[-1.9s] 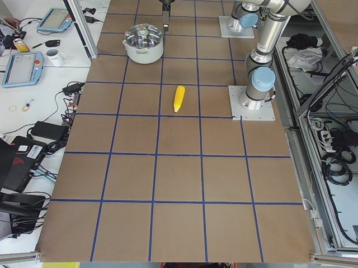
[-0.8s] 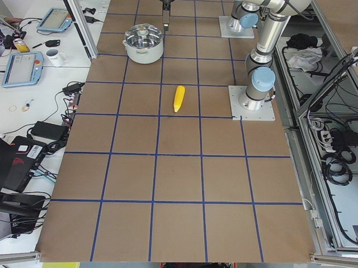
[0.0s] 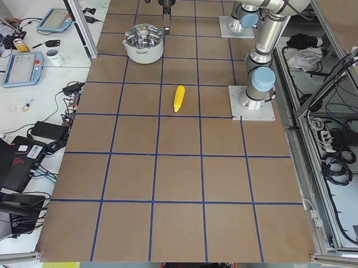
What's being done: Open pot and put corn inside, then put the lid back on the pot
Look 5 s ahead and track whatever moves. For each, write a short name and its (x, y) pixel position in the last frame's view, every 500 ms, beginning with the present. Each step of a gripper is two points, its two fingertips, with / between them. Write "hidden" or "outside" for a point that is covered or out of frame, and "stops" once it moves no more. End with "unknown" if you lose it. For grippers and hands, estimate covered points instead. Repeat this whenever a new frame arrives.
glass pot lid: (144, 35) (144, 35) (144, 35) (144, 35) (144, 35) (145, 28) (147, 19) (148, 11) (163, 3) (168, 0) (170, 0)
left gripper: outside outside (143, 31)/(148, 26) (142, 31)/(147, 27) (142, 32)/(145, 28) (143, 24)/(146, 21) (144, 16)/(147, 12) (146, 7)/(149, 4) outside outside outside
right gripper: (167, 35)/(167, 29) (167, 42)/(162, 35) (168, 49)/(158, 42) (171, 52)/(158, 45) (174, 55)/(158, 49) (177, 66)/(161, 61) (182, 77)/(166, 74) (186, 88)/(170, 87) (184, 93)/(171, 90) (184, 95)/(172, 92) (184, 96)/(173, 94)

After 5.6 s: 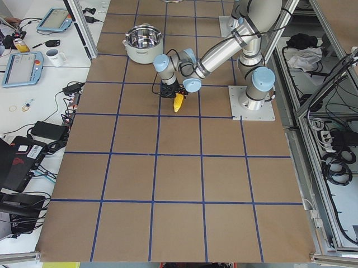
yellow corn cob: (179, 98) (180, 99) (180, 99) (174, 90) (162, 74) (150, 56) (138, 35) (138, 31) (139, 30) (140, 33) (141, 36)
right gripper: (185, 98)/(174, 97) (185, 99)/(175, 98) (184, 100)/(176, 98) (177, 91)/(170, 90) (165, 75)/(158, 74) (153, 55)/(146, 54) (143, 32)/(135, 32) (143, 29)/(135, 29) (143, 28)/(136, 28) (144, 31)/(137, 31) (145, 35)/(138, 35)

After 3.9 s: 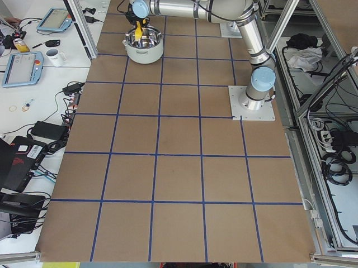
yellow corn cob: (139, 30) (140, 33) (141, 36) (142, 38) (143, 40) (144, 42) stops
right gripper: (143, 27)/(136, 27) (144, 31)/(137, 31) (145, 34)/(138, 34) (146, 33)/(137, 33) (146, 30)/(135, 28) (147, 27)/(132, 23) (147, 29)/(132, 23) (148, 33)/(134, 25) (149, 37)/(137, 28) (150, 41)/(141, 30) (152, 44)/(146, 33)

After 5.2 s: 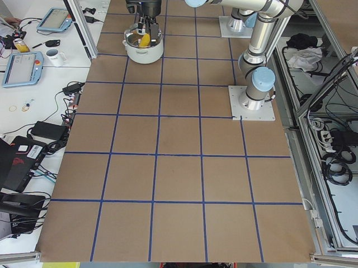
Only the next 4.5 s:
right gripper: (153, 46)/(148, 35) (151, 40)/(148, 30) (150, 34)/(148, 26) (152, 38)/(151, 29) (154, 41)/(153, 32) (157, 43)/(155, 34) (158, 40)/(157, 31) stops

